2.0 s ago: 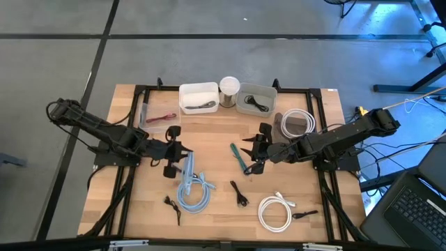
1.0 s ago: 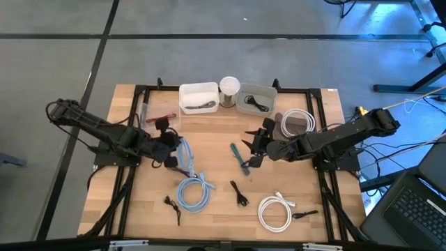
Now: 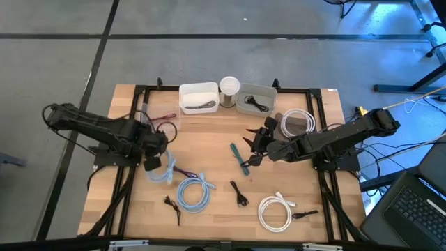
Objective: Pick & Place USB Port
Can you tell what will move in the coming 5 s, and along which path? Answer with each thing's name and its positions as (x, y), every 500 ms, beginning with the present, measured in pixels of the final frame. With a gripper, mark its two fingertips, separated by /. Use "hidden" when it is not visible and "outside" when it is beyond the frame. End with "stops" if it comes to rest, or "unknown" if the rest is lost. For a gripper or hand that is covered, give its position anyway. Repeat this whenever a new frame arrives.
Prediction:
red bundled cable: (161, 118) (161, 118) (161, 118) (161, 118) (161, 118) (161, 118) (161, 118) (161, 118) (161, 118) (159, 115) (164, 104)
robot's left gripper: (155, 152)/(155, 153) (157, 154)/(158, 159) (168, 127)/(170, 135) (171, 107)/(172, 114) (166, 108)/(167, 114) (164, 112)/(165, 117) (166, 114)/(167, 119) (164, 116)/(165, 121) (165, 118)/(165, 118) (162, 115)/(162, 115) (169, 102)/(169, 102)
robot's right gripper: (244, 137)/(246, 130) (241, 144)/(243, 137) stops

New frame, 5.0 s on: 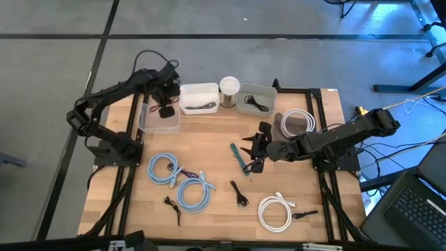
red bundled cable: (164, 104) (193, 85) (197, 96) (197, 100) stops
robot's left gripper: (169, 102)/(169, 102) (196, 85)/(196, 85) (200, 95)/(200, 95) (201, 99)/(201, 99) (203, 98)/(203, 101) (197, 91)/(198, 96) (187, 133)/(186, 138) (168, 150)/(167, 154) (168, 153)/(167, 157) (168, 154)/(167, 161) (165, 155)/(165, 157)

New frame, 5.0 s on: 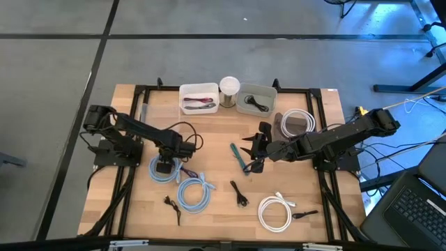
light blue coiled cable: (165, 168) (164, 140) (164, 112) (157, 107) (160, 112) (160, 116) stops
robot's left gripper: (165, 155)/(165, 157) (165, 136)/(165, 136) (158, 93)/(158, 94) (151, 94)/(151, 95) (153, 98)/(153, 98) (155, 101)/(156, 103) (156, 91)/(158, 97) (172, 119)/(173, 124) (198, 145)/(197, 150) (205, 168)/(203, 173) (205, 169)/(203, 174)
robot's right gripper: (241, 147)/(242, 140) (241, 147)/(242, 140) (241, 147)/(242, 140) (241, 147)/(242, 140) (241, 147)/(242, 140) (241, 147)/(242, 140) (241, 147)/(242, 140) (241, 147)/(242, 140) (241, 147)/(242, 140) (240, 165)/(240, 157) (246, 191)/(245, 185)

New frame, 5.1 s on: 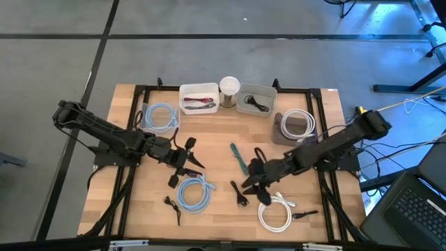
black bundled cable: (240, 195) (240, 195) (238, 194) (236, 194) hidden hidden (256, 98) (256, 100) stops
robot's right gripper: (243, 194)/(242, 188) (235, 196)/(237, 191) (235, 192)/(236, 191) (234, 184)/(234, 183) (265, 136)/(265, 136) (264, 104)/(264, 103) (257, 88)/(257, 88) (256, 94)/(256, 94) (255, 103)/(255, 102) (252, 102)/(256, 98) (256, 97)/(261, 92)

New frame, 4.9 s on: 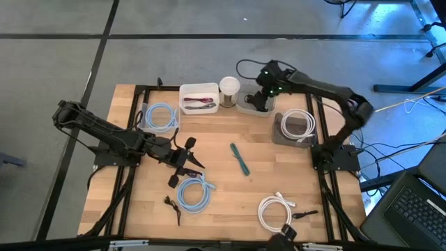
white coiled cable: (275, 213) (275, 213) (275, 213) (275, 213) (275, 213) (275, 202) (275, 174) (279, 145) (298, 122) (295, 121) (293, 124)
robot's right gripper: (256, 97)/(261, 92) (265, 129)/(267, 123) (266, 179)/(269, 170) (262, 205)/(266, 196) (258, 221)/(264, 214) (259, 217)/(262, 214) (255, 199)/(255, 199) (268, 158)/(268, 158) (291, 135)/(291, 135) (282, 130)/(282, 130) (282, 134)/(283, 134)

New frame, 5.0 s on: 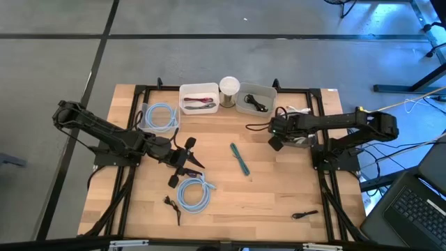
purple bundled cable: (182, 169) (182, 169) (182, 169) (182, 169) (182, 169) (182, 169) (182, 169) (182, 169) (188, 152) (193, 135) (198, 121)
robot's left gripper: (205, 169)/(203, 174) (205, 169)/(203, 174) (205, 169)/(203, 174) (205, 169)/(203, 173) (201, 154)/(201, 158) (184, 148)/(184, 151) (177, 159)/(176, 163) (175, 166)/(174, 169) (179, 166)/(178, 170) (185, 155)/(185, 156) (195, 109)/(195, 109)
robot's right gripper: (282, 134)/(283, 134) (281, 133)/(286, 129) (264, 143)/(268, 137) (243, 166)/(243, 158) (267, 141)/(267, 137) (273, 138)/(273, 135) stops

